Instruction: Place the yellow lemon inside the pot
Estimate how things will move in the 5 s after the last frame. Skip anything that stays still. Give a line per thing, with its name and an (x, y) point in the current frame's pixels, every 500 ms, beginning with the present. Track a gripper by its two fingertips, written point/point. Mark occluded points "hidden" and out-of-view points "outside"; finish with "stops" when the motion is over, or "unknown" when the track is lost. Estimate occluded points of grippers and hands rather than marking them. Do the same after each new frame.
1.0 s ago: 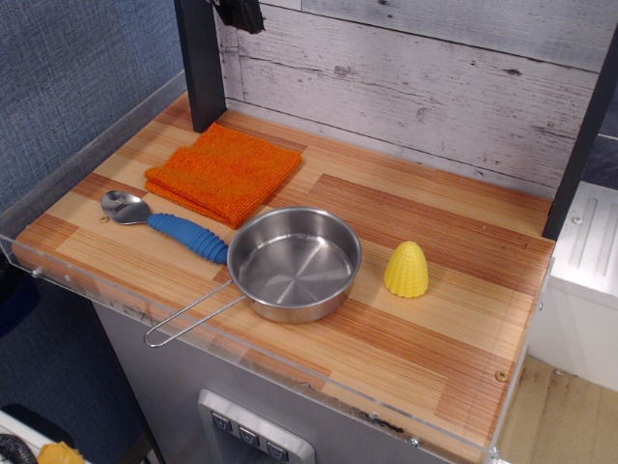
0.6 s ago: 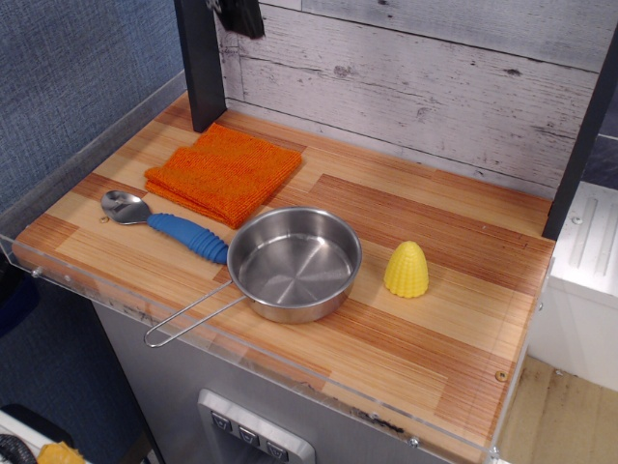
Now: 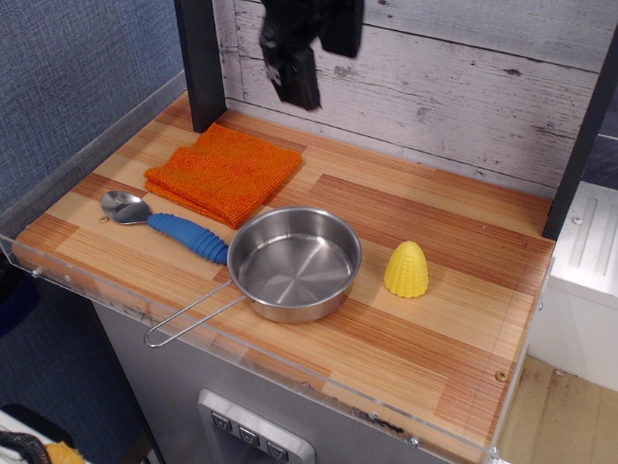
yellow ridged toy lemon: (407, 271) (407, 271) (407, 271) (407, 271) (407, 271) (409, 270) (413, 269) (421, 242) (436, 196) (369, 181) (304, 193)
black robot gripper: (308, 106)/(343, 54) (345, 183)/(380, 128) (371, 249)/(409, 195) (386, 287)/(423, 234) (397, 291)/(434, 241) (409, 292)/(441, 246) (418, 292)/(437, 260) (424, 265)/(447, 234) (437, 221)/(463, 188) (367, 208)/(397, 173) (303, 221)/(335, 183)

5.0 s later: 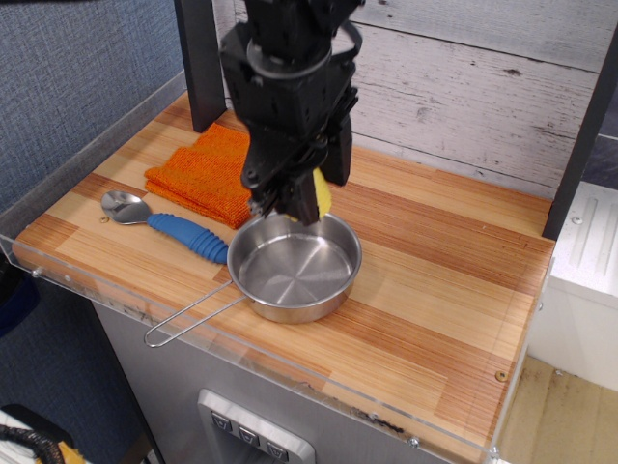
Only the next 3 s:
yellow ridged toy lemon: (304, 193) (281, 220) (262, 246) (255, 257) (261, 254) (264, 261) (262, 265)
black robot gripper: (303, 221)/(335, 183) (280, 248)/(312, 210) (261, 274)/(292, 239) (253, 283)/(284, 253) (259, 279)/(288, 251) (256, 287)/(296, 247) (250, 290)/(293, 247)

